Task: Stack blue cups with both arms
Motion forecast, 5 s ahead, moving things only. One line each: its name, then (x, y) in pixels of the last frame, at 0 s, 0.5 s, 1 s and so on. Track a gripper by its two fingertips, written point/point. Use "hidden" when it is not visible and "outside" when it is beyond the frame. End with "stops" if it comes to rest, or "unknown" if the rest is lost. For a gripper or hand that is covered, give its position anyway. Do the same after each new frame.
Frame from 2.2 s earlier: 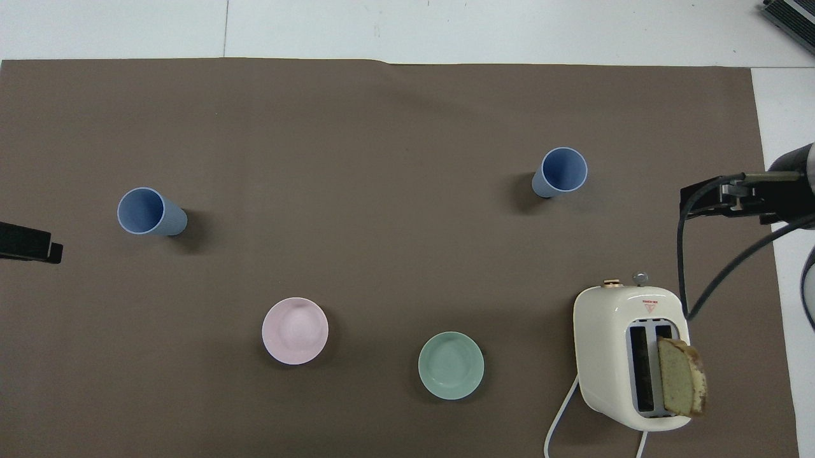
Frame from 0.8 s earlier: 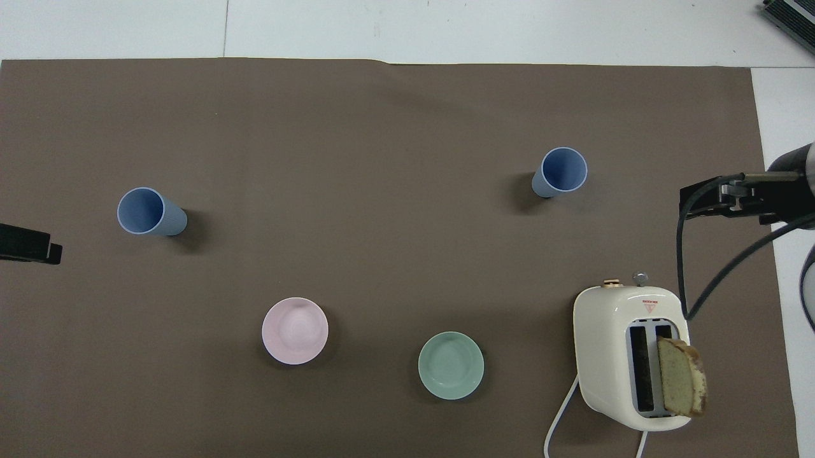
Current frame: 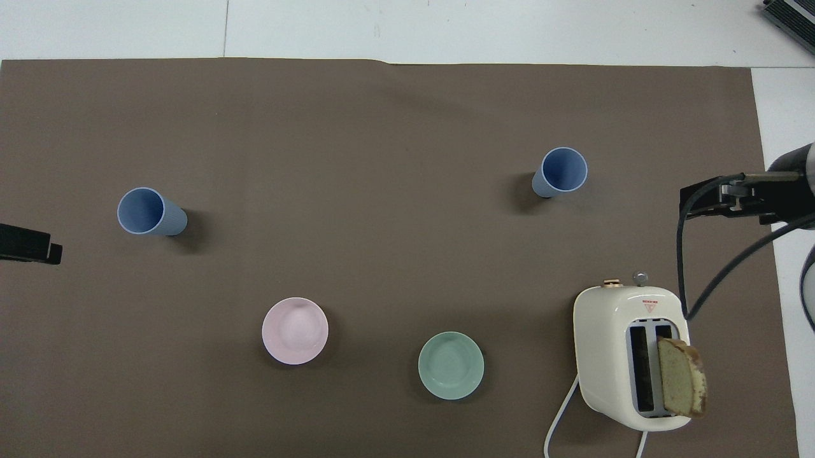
blue plastic cup: (150, 212) (150, 212) (150, 212) (150, 212) (150, 212) (150, 212) (150, 212) (152, 212) (178, 198) (236, 179) (338, 201)
robot's left gripper: (52, 254)/outside (53, 254)/outside (53, 254)/outside (54, 250)/outside (72, 199)/(8, 206) (106, 194)/(56, 209) (135, 216)/(89, 232) (138, 225)/(122, 230) (125, 203)/(123, 204) (219, 189)/(217, 191) (324, 213)/(322, 214)
robot's right gripper: (757, 219)/(683, 215) (757, 219)/(683, 215) (757, 219)/(683, 215) (757, 219)/(683, 215) (757, 219)/(683, 215) (757, 219)/(683, 215) (757, 219)/(683, 215) (757, 219)/(683, 215) (757, 219)/(683, 215) (766, 219)/(693, 213) (745, 197)/(675, 192)

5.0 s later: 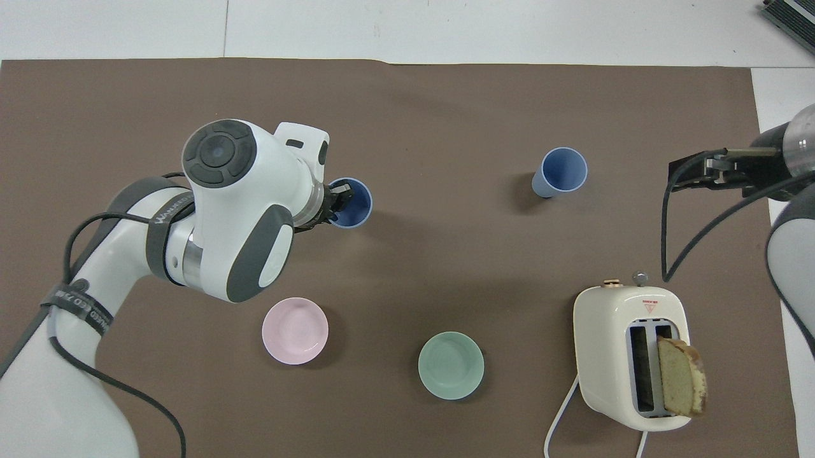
blue plastic cup: (348, 204) (370, 211) stops
blue plastic cup: (560, 172) (560, 172) (560, 172) (560, 172) (560, 171) (559, 170) (562, 169) (534, 177) (435, 212) (374, 223) (375, 209)
robot's left gripper: (330, 215)/(328, 216) (353, 222)/(351, 223) (358, 223)/(356, 224) (360, 211)/(336, 224) (283, 183)/(232, 200) (138, 203)/(76, 208) (77, 218)/(6, 218) (72, 226)/outside (57, 226)/outside stops
robot's right gripper: (741, 194)/(673, 189) (692, 170)/(631, 167) (657, 157)/(603, 155) (633, 157)/(582, 156) (611, 165)/(563, 164) (596, 175)/(563, 174) (581, 173)/(579, 173) (584, 177)/(582, 177) (440, 221)/(437, 221) (408, 227)/(405, 226) (401, 216)/(399, 215)

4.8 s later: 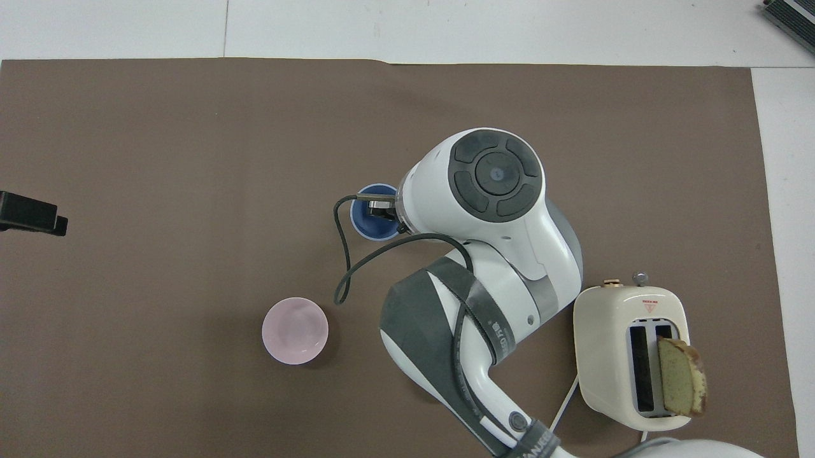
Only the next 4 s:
robot's right gripper: (408, 219)/(405, 219) (401, 212)/(398, 211) (410, 214)/(386, 211) (431, 204)/(385, 198) (591, 190)/(527, 182) (716, 218)/(642, 205) (742, 230)/(665, 224) (747, 225)/(671, 224) (752, 225)/(677, 223)

